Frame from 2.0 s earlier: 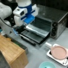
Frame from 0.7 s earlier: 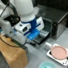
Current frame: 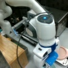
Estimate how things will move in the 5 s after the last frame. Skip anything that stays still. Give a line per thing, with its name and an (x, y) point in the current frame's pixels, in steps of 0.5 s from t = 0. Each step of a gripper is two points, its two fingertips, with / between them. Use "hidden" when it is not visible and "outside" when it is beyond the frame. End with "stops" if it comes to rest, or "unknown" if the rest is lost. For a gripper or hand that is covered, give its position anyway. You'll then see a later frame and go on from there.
gripper: (45, 65)/(53, 57) (47, 67)/(54, 59) outside/(51, 62) outside/(50, 63) outside/(51, 63) outside/(51, 65) outside/(51, 65) outside/(51, 66) outside/(50, 67) outside/(50, 67) outside

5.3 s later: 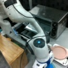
orange toy pepper: hidden hidden hidden hidden hidden (57, 60) (61, 53) (61, 52) stops
gripper: outside outside outside outside outside/(50, 65) (50, 59)/(52, 56) (56, 51)/(58, 48) stops

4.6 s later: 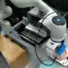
orange toy pepper: (61, 52) (61, 52) (61, 52) (61, 52) (61, 52) hidden hidden hidden (60, 51) stops
gripper: (56, 51)/(58, 48) (56, 51)/(58, 48) (56, 51)/(58, 48) (56, 51)/(58, 48) (58, 52)/(60, 49) (58, 52)/(60, 49) (56, 54)/(62, 47) (56, 53)/(61, 46) (54, 52)/(60, 45) (52, 54)/(58, 46) (45, 62)/(51, 52)

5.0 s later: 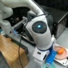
gripper: (45, 62)/(51, 52) outside/(46, 57) outside/(44, 63) outside/(44, 64) outside/(44, 64) outside/(45, 64) outside/(45, 64) outside/(45, 65) outside/(45, 67) outside outside

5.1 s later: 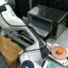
turquoise bowl: (48, 67) (48, 67) (49, 66) (48, 62) (48, 55) (50, 50) (49, 42) (48, 38) (45, 36) (43, 33) (39, 29)
gripper: outside outside outside outside (44, 63)/(44, 63) (46, 58)/(46, 57) (44, 50)/(44, 50) (42, 45)/(43, 45) (40, 41)/(40, 41) (37, 38)/(37, 37) (33, 33)/(33, 33)

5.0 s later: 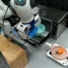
turquoise bowl: (39, 29) (38, 27) (38, 27) (38, 27) (38, 27) (38, 27) (38, 28) (38, 28) (38, 28) (38, 28) hidden
gripper: (33, 33)/(33, 33) (32, 31)/(32, 31) (34, 30)/(34, 29) (34, 29)/(34, 29) (33, 30)/(33, 30) (34, 30)/(34, 30) (33, 31)/(35, 28) (31, 31)/(36, 26) (30, 30)/(36, 24) (32, 32)/(39, 26) (42, 36)/(48, 29)

